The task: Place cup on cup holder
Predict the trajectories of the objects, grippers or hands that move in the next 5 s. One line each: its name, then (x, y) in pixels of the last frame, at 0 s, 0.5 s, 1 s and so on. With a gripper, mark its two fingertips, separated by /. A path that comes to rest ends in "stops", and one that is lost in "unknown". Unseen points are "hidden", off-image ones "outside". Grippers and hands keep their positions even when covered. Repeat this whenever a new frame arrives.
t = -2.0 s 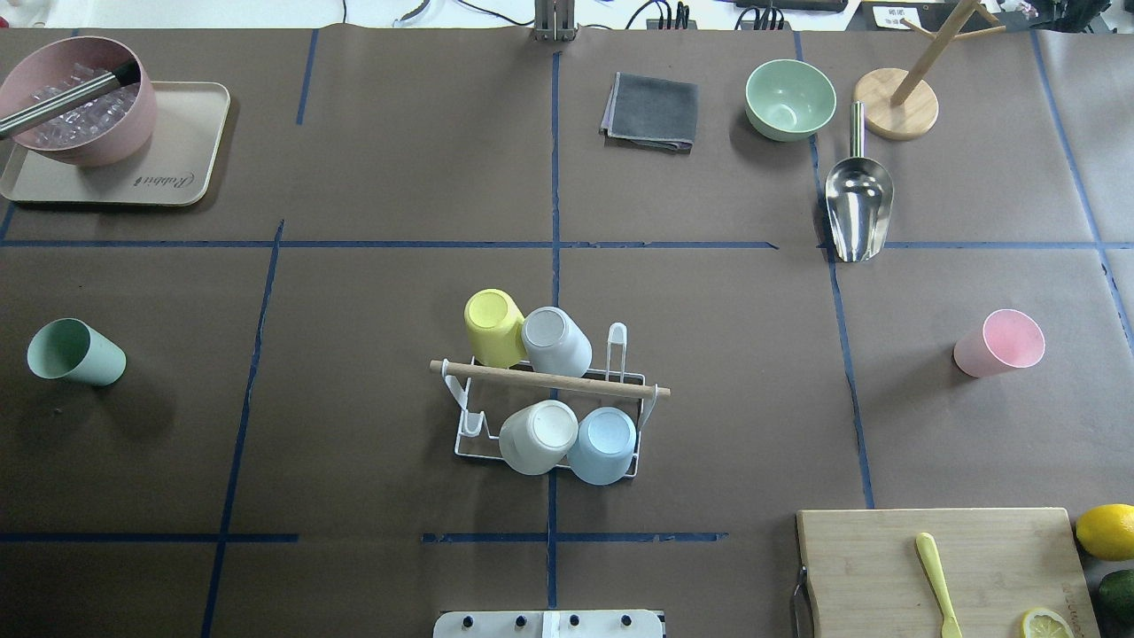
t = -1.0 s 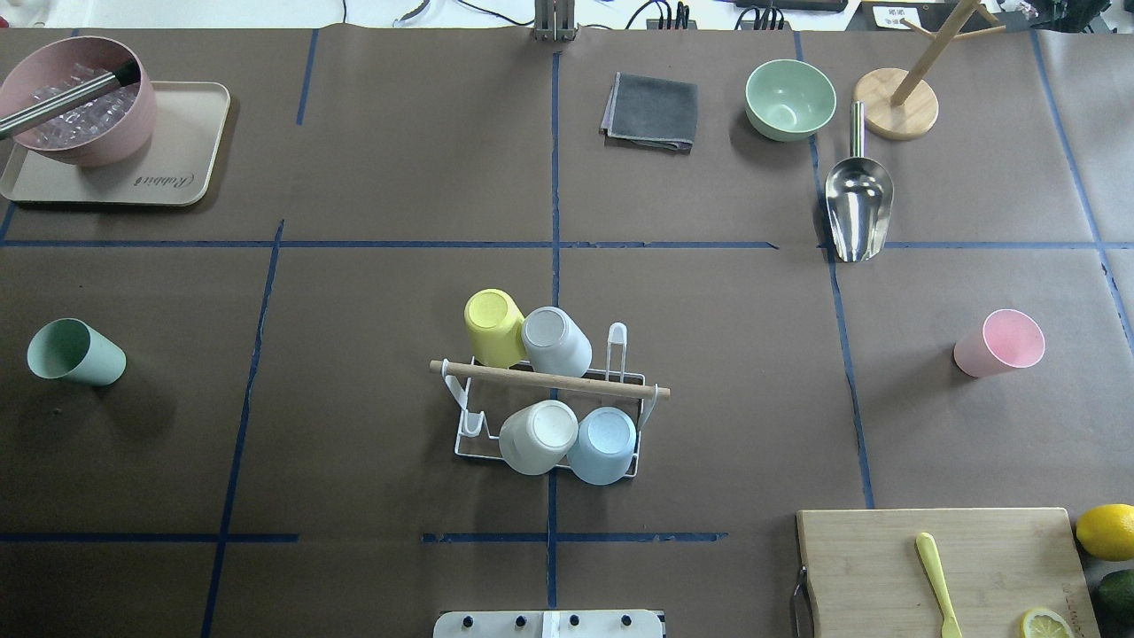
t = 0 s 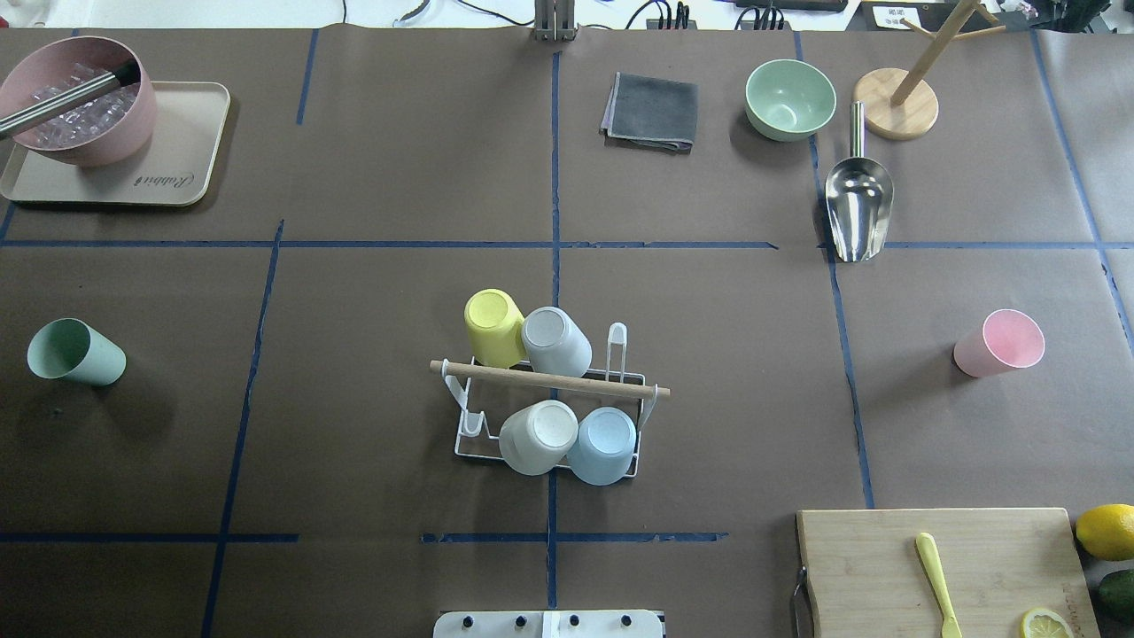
robot's left gripper: outside outside outside outside/(55, 267) (27, 266)/(91, 276) (46, 291)/(110, 300) (54, 316)/(116, 324) (49, 335)/(114, 340) (45, 343)/(112, 348) (50, 353)/(117, 358) (52, 362)/(119, 368)
robot's right gripper: outside (1105, 221)/outside (1020, 212)/(1083, 219) (960, 249)/(1020, 257) (939, 293)/(998, 298) (937, 322)/(995, 322) (941, 352)/(998, 347) (970, 361)/(1027, 351) (970, 370)/(1026, 359) (967, 377)/(1022, 367) (971, 379)/(1011, 371)

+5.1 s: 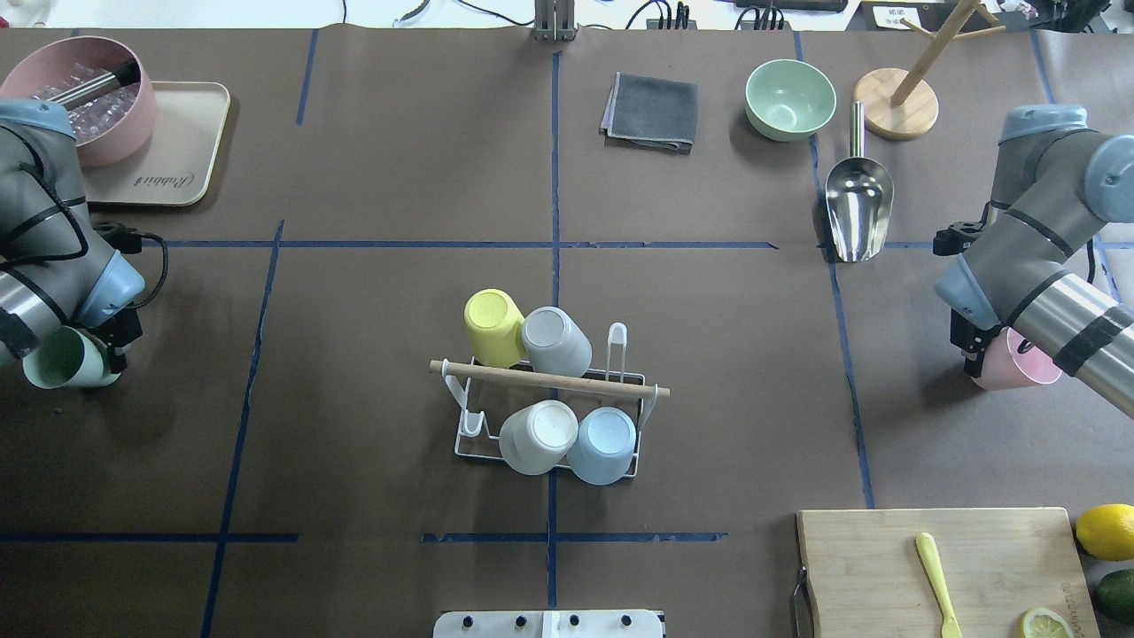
green cup: (73, 358) (74, 347) (76, 336) (93, 274) (110, 213) (130, 159) (166, 126) (216, 136) (254, 169) (316, 254) (377, 336)
pink cup: (1015, 358) (1015, 295) (1015, 232) (954, 205) (894, 178) (867, 152) (839, 123) (785, 101) (715, 108) (663, 138) (614, 168)
robot's left gripper: (49, 365)/(116, 371) (50, 375)/(102, 378) (65, 346)/(113, 353) (64, 279)/(107, 291) (112, 209)/(144, 232) (127, 147)/(155, 183) (164, 107)/(195, 146) (237, 127)/(263, 169) (280, 141)/(304, 190) (360, 230)/(381, 284) (401, 302)/(419, 362)
robot's right gripper: (973, 376)/(1013, 368) (981, 318)/(1021, 311) (964, 245)/(1004, 236) (910, 209)/(941, 192) (855, 199)/(875, 172) (830, 175)/(844, 142) (807, 147)/(816, 105) (759, 124)/(771, 77) (675, 115)/(694, 67) (629, 119)/(650, 74) (582, 179)/(599, 138)

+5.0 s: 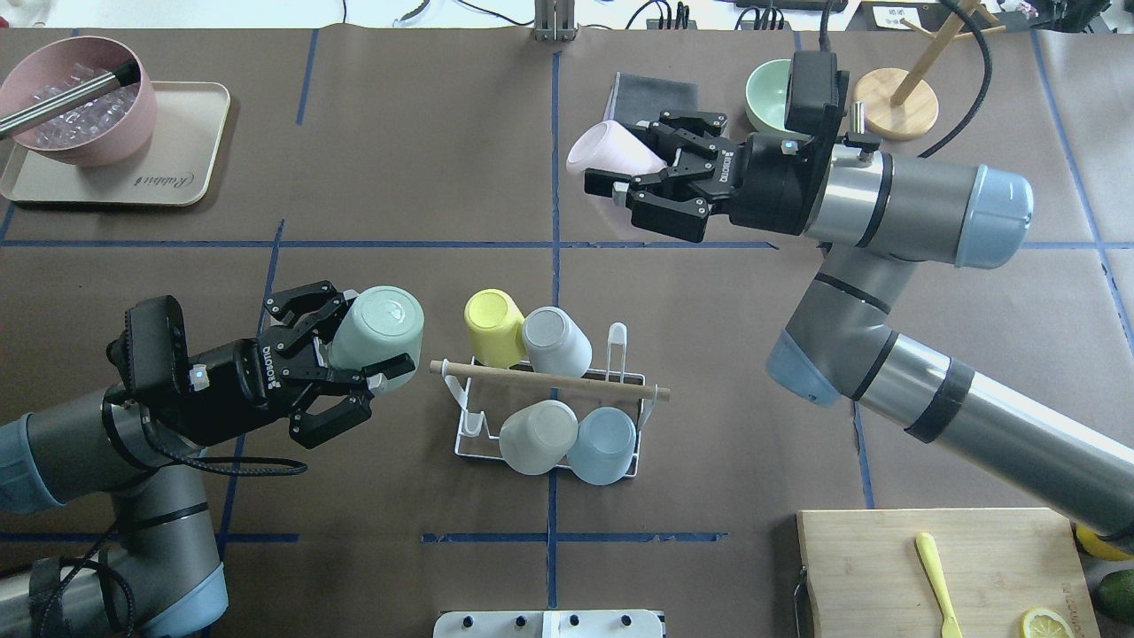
green cup: (374, 335) (421, 355) (448, 399) (453, 411) (454, 410) (457, 408) (461, 405) (467, 413) (471, 422) (471, 429) (471, 436)
pink cup: (615, 167) (604, 190) (590, 226) (573, 274) (583, 298) (593, 312) (600, 318) (612, 330) (620, 341) stops
robot's left gripper: (398, 300)/(416, 360) (439, 317)/(462, 376) (464, 363)/(485, 424) (470, 378)/(490, 440) (468, 377)/(489, 437) (472, 374)/(492, 434) (474, 370)/(496, 428) (478, 372)/(500, 427) (466, 364)/(495, 440) (457, 346)/(487, 423) (423, 273)/(457, 353)
robot's right gripper: (583, 176)/(601, 134) (575, 198)/(591, 158) (558, 241)/(574, 195) (540, 297)/(552, 246) (554, 319)/(565, 267) (564, 338)/(573, 284) (573, 341)/(581, 287) (584, 357)/(594, 282) (581, 343)/(593, 269) (568, 278)/(588, 210) (574, 218)/(600, 156)

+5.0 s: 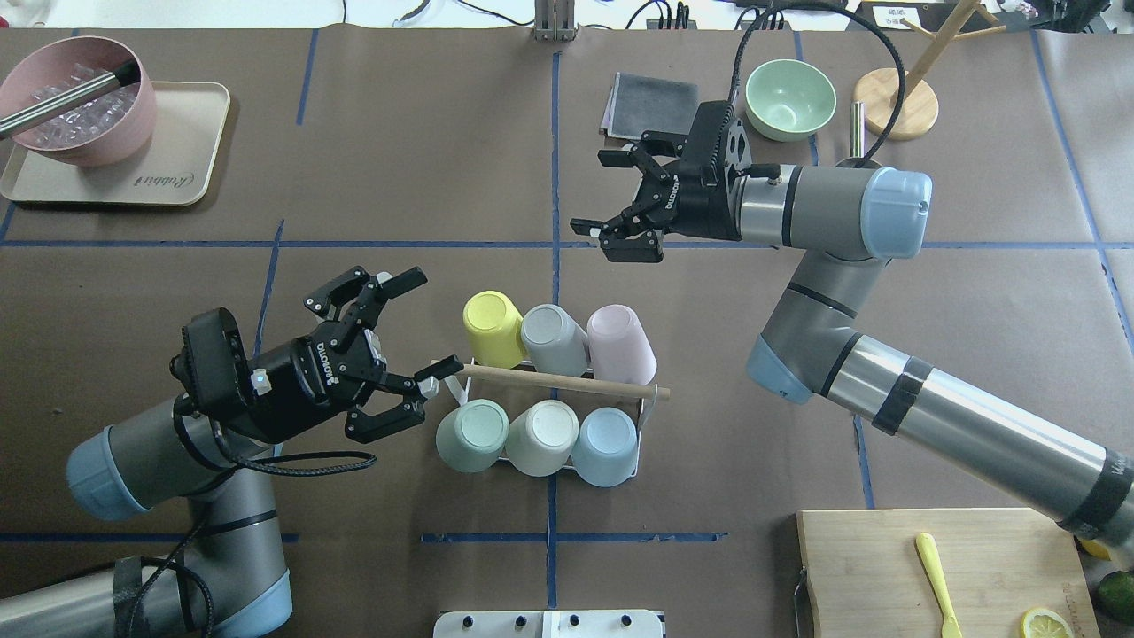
robot's left gripper: (426, 277)/(460, 357) (398, 203)/(435, 276) (369, 136)/(416, 191) (326, 125)/(378, 165) (268, 160)/(320, 189) (196, 180)/(259, 197) (38, 197)/(106, 219) outside outside outside outside
robot's right gripper: (573, 221)/(599, 159) (599, 177)/(634, 124) (639, 169)/(679, 124) (694, 168)/(741, 130) (758, 178)/(811, 142) (796, 178)/(852, 145) (859, 176)/(924, 156) (957, 190)/(1032, 187) (1093, 222)/outside outside outside

